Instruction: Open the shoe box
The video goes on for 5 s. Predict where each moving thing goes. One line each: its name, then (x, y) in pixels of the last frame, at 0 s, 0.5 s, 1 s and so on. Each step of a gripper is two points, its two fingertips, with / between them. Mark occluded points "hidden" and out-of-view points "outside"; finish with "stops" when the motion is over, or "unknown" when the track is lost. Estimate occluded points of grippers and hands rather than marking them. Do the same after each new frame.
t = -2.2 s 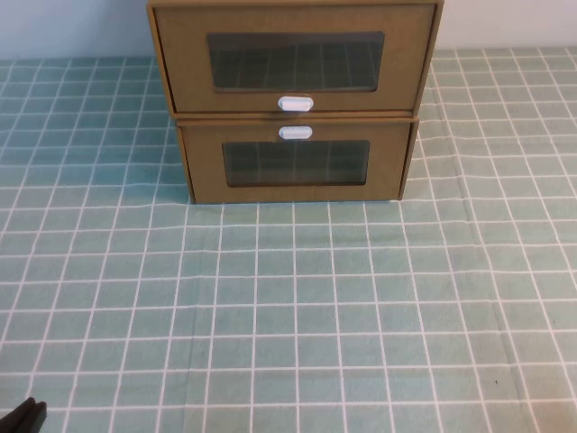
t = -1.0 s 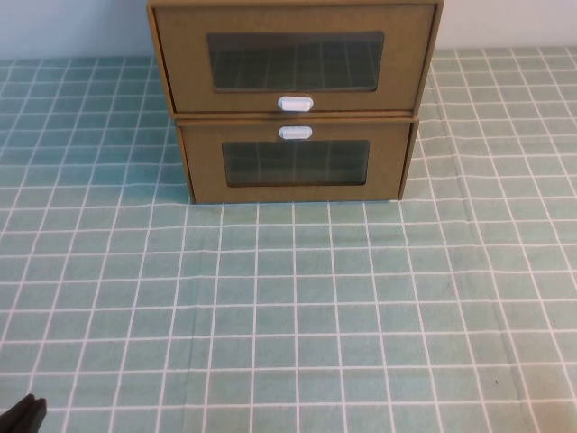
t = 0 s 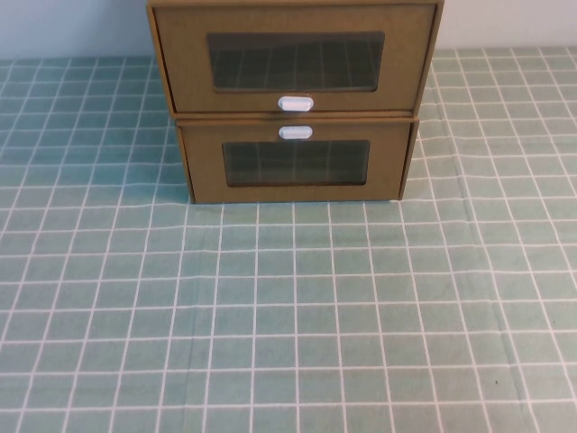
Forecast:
brown cardboard shoe box drawer with window and white handle: (296, 58) (296, 58) (296, 58) (297, 64) (299, 68) (298, 62) (300, 67) stops
right gripper: outside outside outside (446, 166)/(446, 184) (444, 128)/(438, 153) (383, 113)/(376, 137) (310, 121)/(305, 143) (302, 103)/(298, 131) (304, 93)/(298, 129) (301, 103)/(296, 138) (297, 118)/(294, 150)

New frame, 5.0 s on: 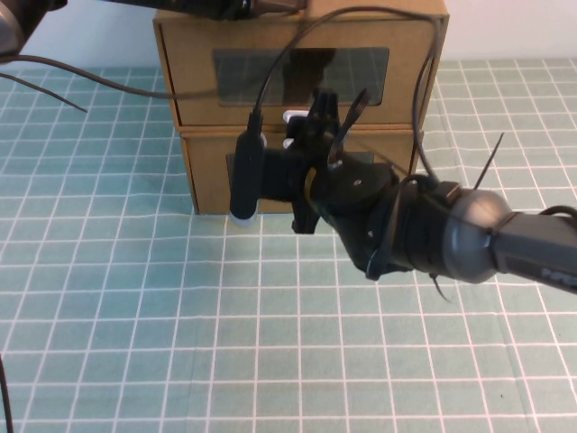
brown cardboard shoe box drawer with window and white handle: (300, 71) (300, 71) (300, 71) (300, 71) (300, 69) (300, 69) (298, 67) (295, 60) (297, 67) stops
right gripper: (297, 118)/(294, 150) (294, 121)/(292, 149) (296, 107)/(294, 135) (310, 102)/(306, 130) (305, 97)/(301, 124) (301, 107)/(299, 125) (304, 124)/(303, 137) (310, 146)/(308, 161) (299, 108)/(297, 134) (301, 98)/(298, 126) (302, 100)/(299, 121)

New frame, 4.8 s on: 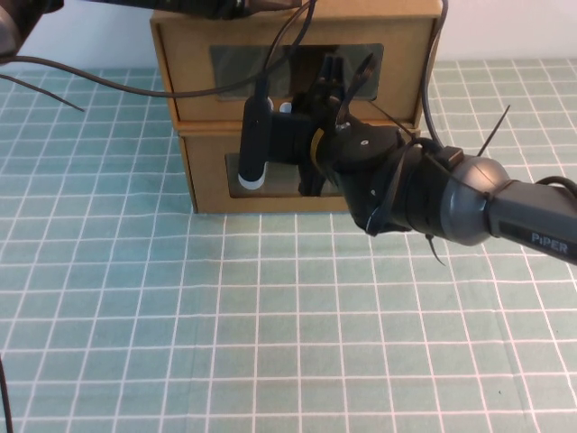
brown cardboard shoe box drawer with window and white handle: (297, 68) (298, 73) (300, 95) (306, 124) (295, 118) stops
right gripper: (299, 97)/(297, 123) (304, 112)/(302, 127) (306, 156)/(304, 169) (307, 211)/(306, 223) (311, 226)/(299, 254) (458, 194)/(415, 250) outside outside outside outside outside

